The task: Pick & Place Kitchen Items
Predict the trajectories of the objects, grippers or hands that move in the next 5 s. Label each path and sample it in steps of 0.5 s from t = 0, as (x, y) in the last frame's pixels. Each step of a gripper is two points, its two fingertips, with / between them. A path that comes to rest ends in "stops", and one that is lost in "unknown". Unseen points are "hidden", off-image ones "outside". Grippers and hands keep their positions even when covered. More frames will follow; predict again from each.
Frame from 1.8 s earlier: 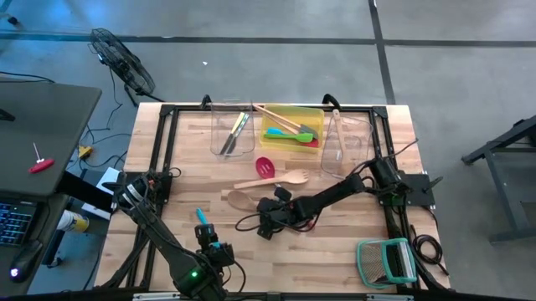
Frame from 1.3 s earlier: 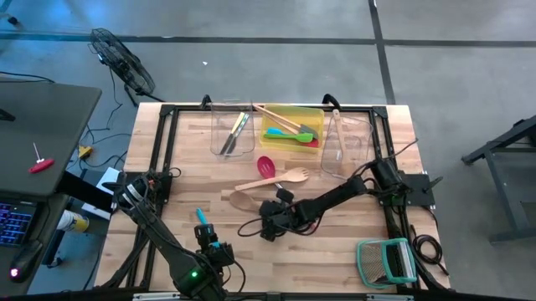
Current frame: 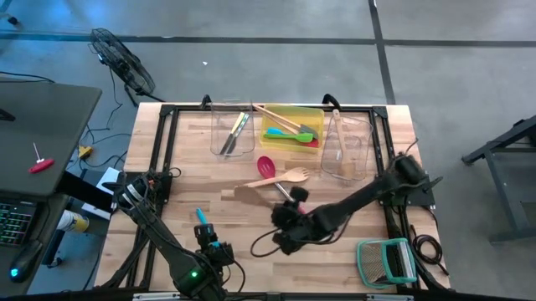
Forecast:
wooden spoon: (268, 206) (305, 168) (341, 133) (346, 134) (342, 138) (341, 141) (339, 142) stops
robot's left gripper: (217, 238)/(220, 252) (220, 229)/(221, 244) (229, 219)/(228, 233) (234, 211)/(232, 224) (234, 210)/(232, 224) (234, 210)/(232, 224) (234, 209)/(233, 223) (242, 196)/(239, 208) (249, 182)/(246, 196) (255, 185)/(254, 198) (255, 179)/(254, 192)
robot's right gripper: (273, 208)/(275, 204) (312, 163)/(315, 161) (340, 138)/(343, 137) (348, 133)/(351, 132) (340, 142)/(343, 141) (340, 145)/(344, 144) (327, 148)/(343, 143) (317, 155)/(330, 144) (316, 193)/(319, 175) (322, 209)/(321, 190) (320, 218)/(319, 198)

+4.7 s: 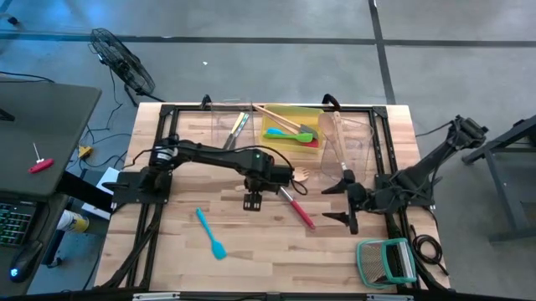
robot's right gripper: (321, 214)/(321, 194) (320, 218)/(319, 198) (320, 219)/(319, 199) (320, 219)/(319, 199) (320, 219)/(319, 199) (321, 220)/(319, 200) (320, 218)/(319, 198) (318, 209)/(324, 199) (308, 205)/(317, 201) (304, 190)/(313, 188) (300, 187)/(308, 185)

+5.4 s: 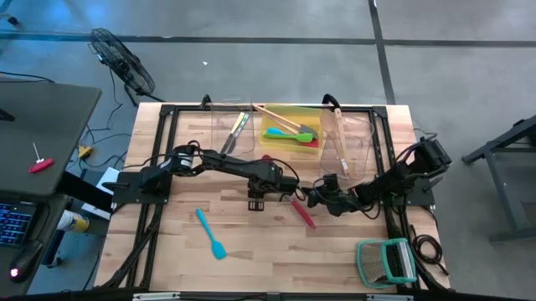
wooden fork: (276, 186) (276, 187) (276, 186) (311, 152) (324, 137) (336, 118) (341, 88) (346, 65) (348, 80) (343, 110) (345, 117)
robot's left gripper: (254, 188)/(254, 192) (252, 184)/(252, 192) (273, 185)/(272, 200) (260, 184)/(262, 201) (259, 185)/(260, 202) (259, 185)/(260, 202) (257, 185)/(260, 202) (251, 198)/(258, 215) (258, 201)/(268, 215) (265, 199)/(275, 213) (261, 199)/(270, 213)
robot's right gripper: (302, 189)/(304, 188) (297, 195)/(297, 195) (297, 197)/(297, 197) (323, 177)/(323, 177) (342, 159)/(342, 159) (352, 137)/(352, 137) (358, 118)/(358, 117) (369, 80)/(369, 80) (363, 94)/(363, 94) (363, 111)/(363, 111) (364, 119)/(364, 119)

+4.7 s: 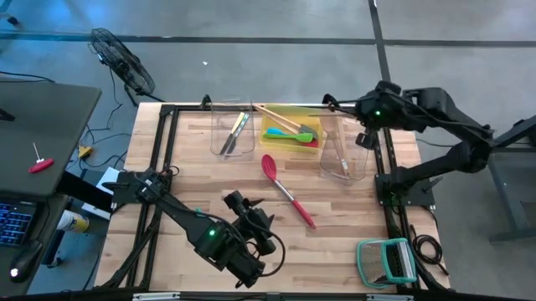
wooden spoon: (337, 140) (337, 140) (337, 140) (337, 140) (337, 140) (336, 140) (335, 139) (336, 134) (334, 128) (333, 132) (330, 132)
wooden fork: (338, 115) (350, 118) (359, 135) (364, 143) (368, 150) (365, 158) (360, 169) (350, 156) (346, 148) (343, 149) (339, 144)
clear container with wooden spatula: (347, 148) (347, 148) (347, 148) (347, 148) (347, 148) (346, 148) (345, 148) (340, 145) (339, 145) (338, 146) (334, 142)
yellow container with spatulas: (291, 128) (291, 128) (291, 128) (291, 128) (291, 128) (291, 128) (291, 128) (286, 125) (284, 125) (284, 125) (276, 125)
robot's right gripper: (360, 114)/(360, 114) (372, 121)/(372, 121) (384, 135)/(384, 135) (400, 143)/(400, 143) (393, 150)/(393, 150) (390, 158)/(390, 158) (383, 168)/(383, 168) (378, 160)/(378, 160) (376, 146)/(376, 146) (371, 146)/(371, 146) (366, 139)/(366, 139)

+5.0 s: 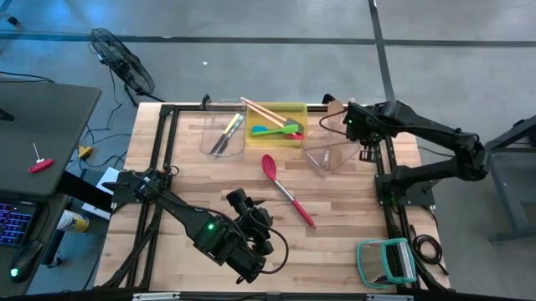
wooden spoon: (330, 132) (322, 125) (318, 124) (318, 124) (318, 124) (318, 124) (318, 124) (321, 123) stops
wooden fork: (339, 144) (330, 133) (326, 130) (326, 130) (326, 130) (327, 130) (327, 130) (327, 136) (328, 140) stops
clear container with wooden spatula: (334, 142) (325, 135) (322, 134) stops
yellow container with spatulas: (276, 125) (259, 125) stops
clear container with knives: (224, 130) (204, 132) stops
robot's left gripper: (265, 200)/(272, 216) (266, 206)/(273, 221) (266, 206)/(273, 221) (266, 206)/(273, 221) (266, 206)/(273, 222) (266, 206)/(273, 222) (267, 208)/(274, 224) (267, 208)/(274, 224) (261, 212)/(267, 229) (250, 227)/(255, 244) (239, 242)/(240, 260)
robot's right gripper: (366, 139)/(366, 139) (357, 136)/(357, 135) (351, 133)/(351, 133) (349, 134)/(349, 134) (344, 133)/(349, 124) (340, 129)/(347, 114) (335, 128)/(341, 112) (327, 130)/(332, 113) (315, 169)/(315, 152) (304, 203)/(307, 184) (293, 208)/(297, 191)

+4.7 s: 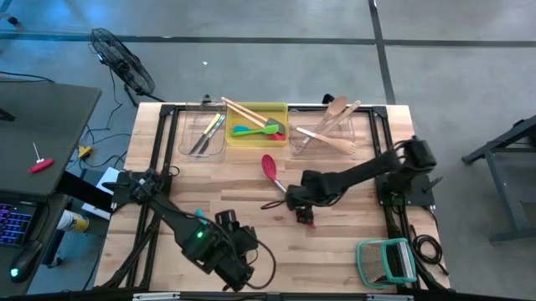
pink slotted spoon: (286, 190) (286, 191) (288, 188) (301, 174) (313, 157) (324, 140) stops
robot's left gripper: (243, 234)/(247, 251) (238, 244)/(239, 262) (237, 246)/(237, 264) (235, 249)/(234, 267) (244, 236)/(243, 253) (254, 216)/(254, 232) (255, 213)/(256, 229) (241, 235)/(248, 250) (216, 254)/(231, 258) (207, 261)/(222, 261) (215, 256)/(229, 254)
robot's right gripper: (299, 207)/(302, 189) (296, 206)/(301, 191) (299, 197)/(300, 194) (312, 187)/(312, 184) (331, 137)/(332, 135) (333, 142)/(334, 140) (331, 144)/(335, 132) (339, 144)/(345, 125) (338, 175)/(339, 156) (343, 202)/(338, 182) (354, 218)/(344, 198)

